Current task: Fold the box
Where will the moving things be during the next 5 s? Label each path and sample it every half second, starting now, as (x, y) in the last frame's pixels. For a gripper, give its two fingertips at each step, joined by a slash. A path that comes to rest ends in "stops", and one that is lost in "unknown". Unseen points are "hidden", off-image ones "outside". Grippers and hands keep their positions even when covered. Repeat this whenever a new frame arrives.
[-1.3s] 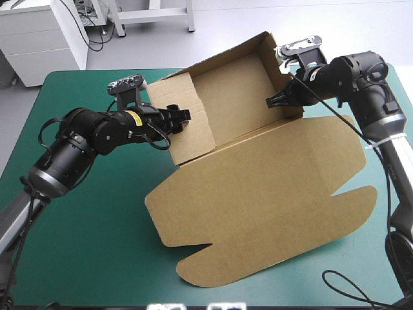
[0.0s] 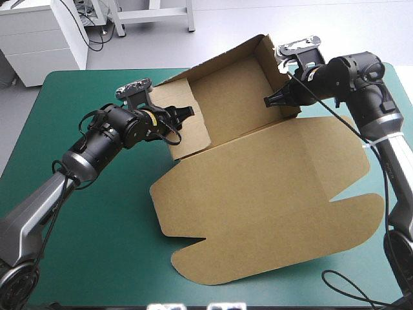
brown cardboard box: (259, 168) (258, 166) (256, 163) (252, 163) (245, 172) (237, 180) (232, 186) (231, 187) (230, 187) (230, 184) (229, 181)
left gripper: (193, 112)/(188, 113) (192, 114)/(187, 115) (192, 116)/(187, 117) (192, 119)/(187, 119) (193, 122)/(188, 122) (194, 124)/(189, 125) (195, 127)/(189, 128) (194, 129)/(189, 130) (192, 132)/(181, 133) (186, 108)/(168, 110) (178, 77)/(159, 78)
right gripper: (265, 102)/(270, 103) (263, 100)/(268, 101) (261, 98)/(266, 99) (259, 98)/(264, 99) (255, 105)/(260, 107) (251, 113)/(256, 114) (249, 117)/(254, 119) (249, 119)/(254, 120) (250, 120)/(261, 125) (252, 100)/(267, 109) (252, 78)/(265, 87)

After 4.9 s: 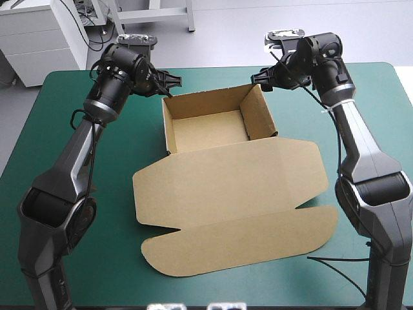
brown cardboard box: (229, 181) (229, 181) (229, 181) (230, 182) (231, 183) (235, 172) (321, 122) (349, 130) (358, 143) stops
left gripper: (181, 82)/(163, 84) (171, 66)/(150, 65) (129, 76)/(111, 57) (111, 175)/(97, 142) (93, 275)/(83, 226) (96, 291)/(86, 241) (97, 291)/(87, 242) (98, 290)/(87, 241) stops
right gripper: (252, 79)/(265, 88) (252, 77)/(265, 86) (252, 95)/(266, 104) (251, 107)/(262, 113) (249, 120)/(257, 123) (251, 112)/(256, 114) (343, 71)/(348, 73) (383, 85)/(388, 86) (400, 102)/(408, 106) (404, 92)/(412, 98) (404, 63)/(410, 69)

